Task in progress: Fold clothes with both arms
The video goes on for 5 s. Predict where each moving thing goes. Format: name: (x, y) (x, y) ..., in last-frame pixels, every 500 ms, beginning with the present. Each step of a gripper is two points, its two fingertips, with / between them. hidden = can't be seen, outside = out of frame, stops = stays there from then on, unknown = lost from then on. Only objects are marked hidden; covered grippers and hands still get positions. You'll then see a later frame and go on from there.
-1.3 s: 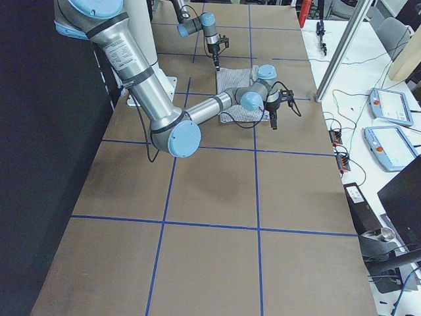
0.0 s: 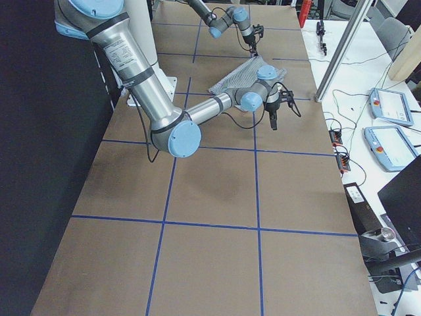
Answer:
striped shirt: (248, 82) (255, 80) (262, 79) (268, 77) (268, 77) (268, 77) (268, 77) (266, 81) (261, 89) (257, 93) (253, 95)
robot's left gripper: (257, 57)/(257, 57) (282, 54)/(282, 55) (285, 48)/(285, 55) (286, 45)/(284, 54) (285, 45)/(283, 53) stops
robot's right gripper: (274, 117)/(275, 129) (275, 117)/(275, 130) (276, 109)/(275, 121) (274, 89)/(270, 99) (269, 87)/(265, 95) (268, 91)/(264, 97) (266, 94)/(265, 96) (265, 93)/(264, 94) (252, 103)/(252, 104) (242, 112)/(242, 113) (242, 111)/(239, 118)

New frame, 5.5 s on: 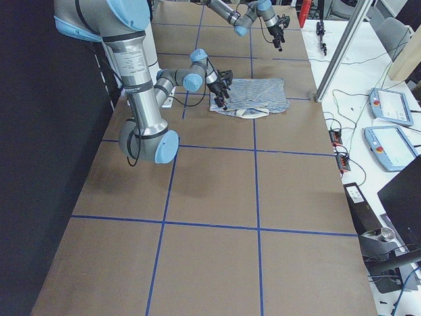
robot's right gripper: (229, 99)/(227, 110) (224, 90)/(225, 98) (215, 92)/(222, 97) (209, 97)/(216, 101) (211, 103)/(217, 104) (211, 106)/(216, 108) (215, 108)/(215, 108) (218, 115)/(218, 115) (211, 120)/(212, 120) (210, 109)/(212, 113) (221, 98)/(223, 106)

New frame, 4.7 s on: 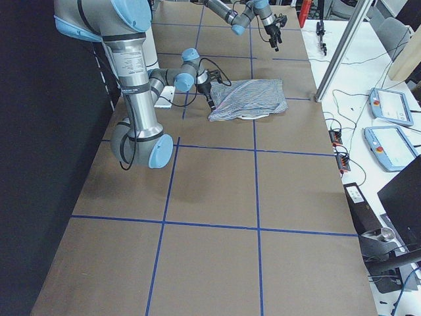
robot's left gripper: (280, 45)/(277, 53) (271, 48)/(269, 53) (244, 59)/(243, 62) (222, 72)/(222, 77) (217, 77)/(218, 81) (216, 79)/(216, 83) (214, 81)/(214, 84) (213, 82)/(213, 85) (213, 83)/(213, 86) (213, 83)/(213, 83) (214, 79)/(214, 79)
robot's right gripper: (212, 105)/(214, 110) (225, 95)/(226, 104) (230, 87)/(230, 102) (234, 87)/(232, 102) (234, 87)/(232, 103) (234, 88)/(232, 103) stops

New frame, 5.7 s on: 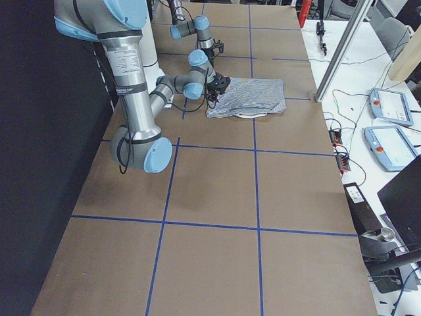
striped shirt: (246, 97) (246, 97) (246, 97) (246, 97) (246, 97) (246, 97) (246, 97) (246, 97) (244, 95) (237, 92) (232, 89)
robot's left gripper: (213, 77)/(213, 77) (213, 77)/(213, 77) (213, 77)/(213, 78) (213, 77)/(213, 78) (213, 77)/(213, 78) (213, 77)/(213, 78) (213, 77)/(213, 77) (213, 77)/(213, 77) (213, 77)/(213, 77) (211, 73)/(211, 73) (202, 54)/(202, 54)
robot's right gripper: (224, 93)/(218, 102) (215, 97)/(208, 104) (216, 100)/(209, 107) (219, 102)/(212, 108) (219, 104)/(212, 110) (218, 105)/(211, 110) (217, 105)/(211, 111) (217, 105)/(211, 111) (215, 108)/(214, 108) (214, 100)/(214, 101) (208, 82)/(207, 82)

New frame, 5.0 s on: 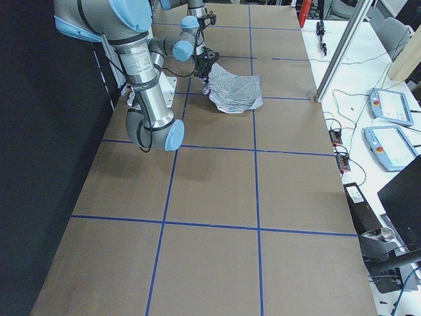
robot's left gripper: (203, 55)/(203, 55) (205, 53)/(205, 53) (221, 56)/(221, 56) (236, 63)/(236, 63) (244, 69)/(244, 69) (245, 71)/(245, 71) (254, 59)/(252, 63) (259, 48)/(255, 55) stops
robot's right gripper: (208, 83)/(208, 83) (209, 84)/(209, 84) (229, 84)/(229, 85) (244, 90)/(244, 90) (247, 96)/(246, 96) (246, 97)/(246, 98) (249, 85)/(245, 93) (237, 79)/(236, 89) (231, 86)/(232, 95) (240, 92)/(241, 100) (263, 90)/(264, 98)

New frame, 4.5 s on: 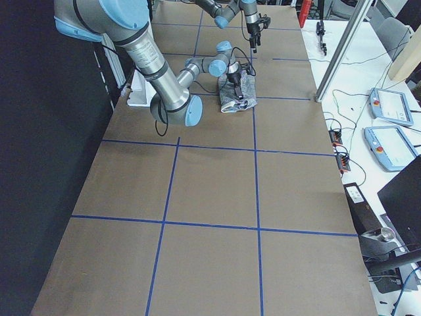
robot's left gripper: (258, 47)/(255, 54) (258, 48)/(255, 54) (254, 53)/(252, 60) (252, 57)/(249, 64) (252, 58)/(249, 64) (252, 57)/(249, 64) (252, 57)/(249, 64) (250, 63)/(248, 71) (248, 71)/(247, 79) (252, 71)/(250, 79) (258, 63)/(256, 71)
robot's right gripper: (241, 92)/(242, 100) (264, 90)/(265, 98) (279, 86)/(280, 95) (264, 84)/(266, 93) (250, 90)/(253, 97) (249, 98)/(253, 104) (266, 106)/(272, 111) (275, 99)/(282, 107) stops

